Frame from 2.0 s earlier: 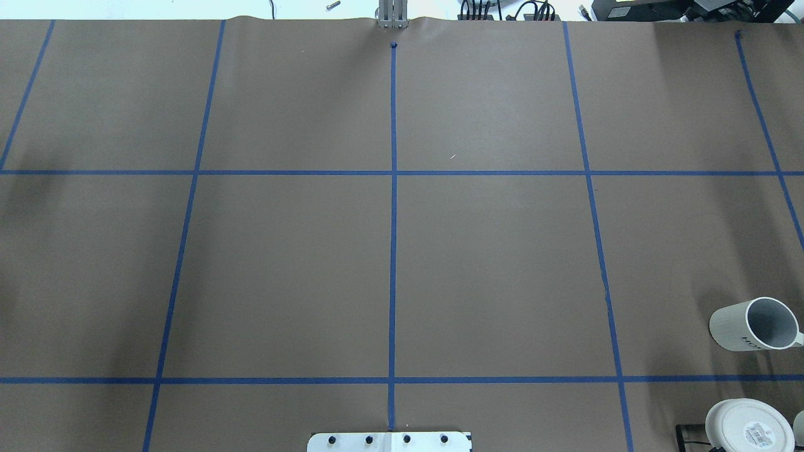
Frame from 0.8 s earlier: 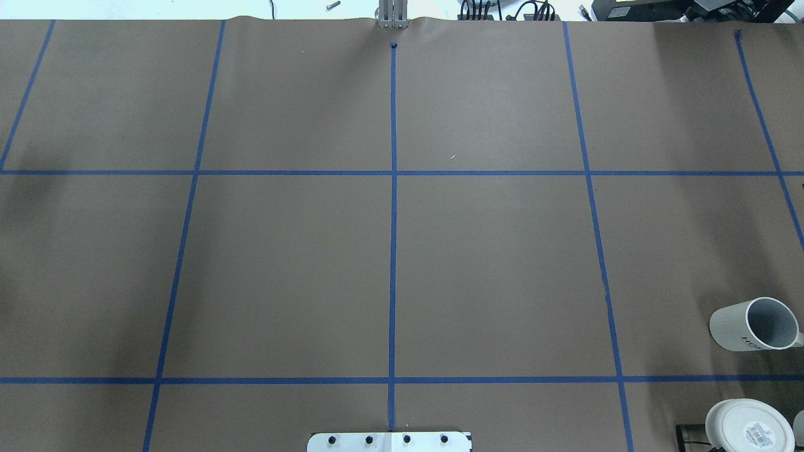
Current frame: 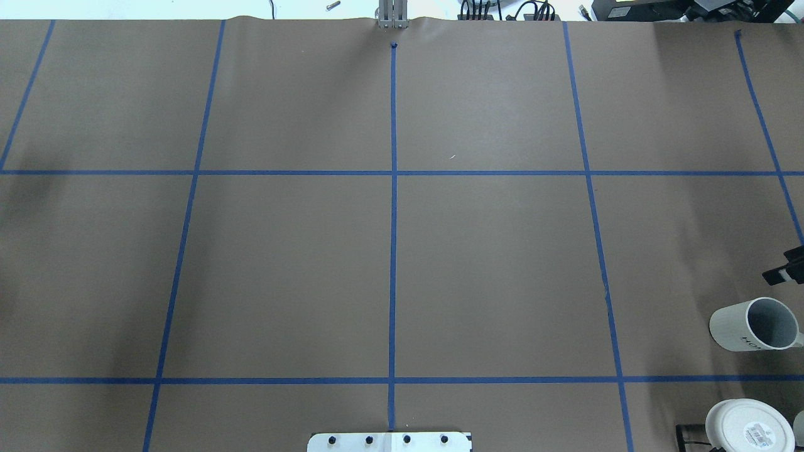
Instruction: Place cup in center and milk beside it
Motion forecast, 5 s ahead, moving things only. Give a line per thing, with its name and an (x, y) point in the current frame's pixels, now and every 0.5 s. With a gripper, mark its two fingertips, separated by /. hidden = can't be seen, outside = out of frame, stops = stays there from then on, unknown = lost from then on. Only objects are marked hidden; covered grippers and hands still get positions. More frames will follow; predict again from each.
white mug: (755, 324) (755, 324) (755, 324) (745, 286) (715, 228) (609, 120) (501, 118) (432, 143) (399, 163) stops
robot's right gripper: (769, 277)/(790, 258) (761, 306)/(781, 285) (766, 316)/(782, 299) (774, 299)/(775, 298) (747, 215)/(748, 215) (645, 105)/(647, 105) (523, 116)/(525, 116) (448, 138)/(450, 138) (418, 162)/(420, 162) (421, 156)/(439, 156) (450, 135)/(496, 136)

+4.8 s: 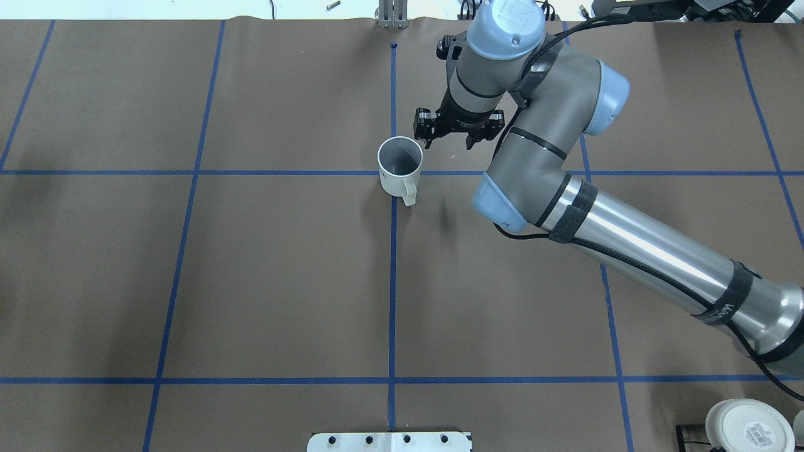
robot's left gripper: outside outside outside outside outside outside outside outside outside outside (132, 88)/(159, 82)
robot's right gripper: (430, 144)/(468, 144) (474, 122)/(520, 125) (491, 117)/(537, 122) (494, 119)/(541, 124) (493, 119)/(540, 124) (495, 121)/(542, 126) (497, 122)/(544, 127) (497, 123)/(544, 127) (502, 126)/(549, 131) (515, 139)/(561, 144) (526, 134)/(572, 140)

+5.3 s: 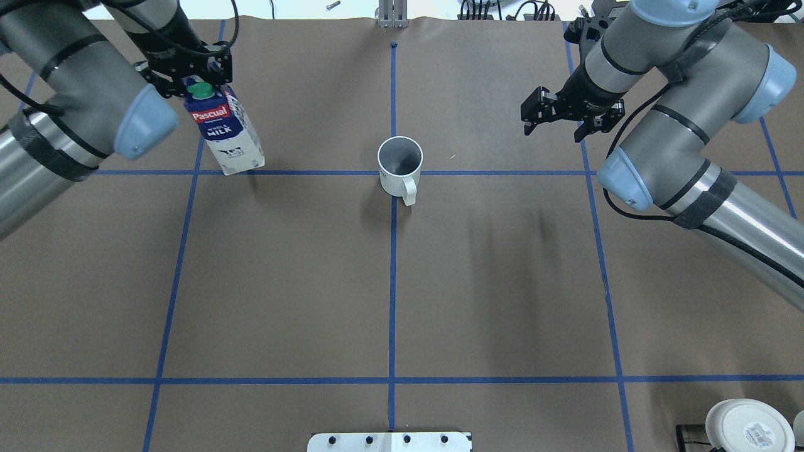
blue and white milk carton: (225, 126) (290, 135) (328, 148) (347, 154) stops
robot's left gripper: (202, 104)/(226, 99) (269, 110)/(293, 104) (313, 131)/(337, 125) (327, 137)/(351, 131) (322, 131)/(371, 117) (262, 106)/(313, 95) (88, 84)/(143, 89) outside/(34, 123) outside outside outside
robot's right gripper: (528, 131)/(574, 137) (528, 131)/(575, 137) (528, 131)/(575, 137) (529, 132)/(575, 138) (529, 132)/(575, 138) (564, 121)/(611, 126) (690, 117)/(738, 122) (760, 123)/outside outside outside outside

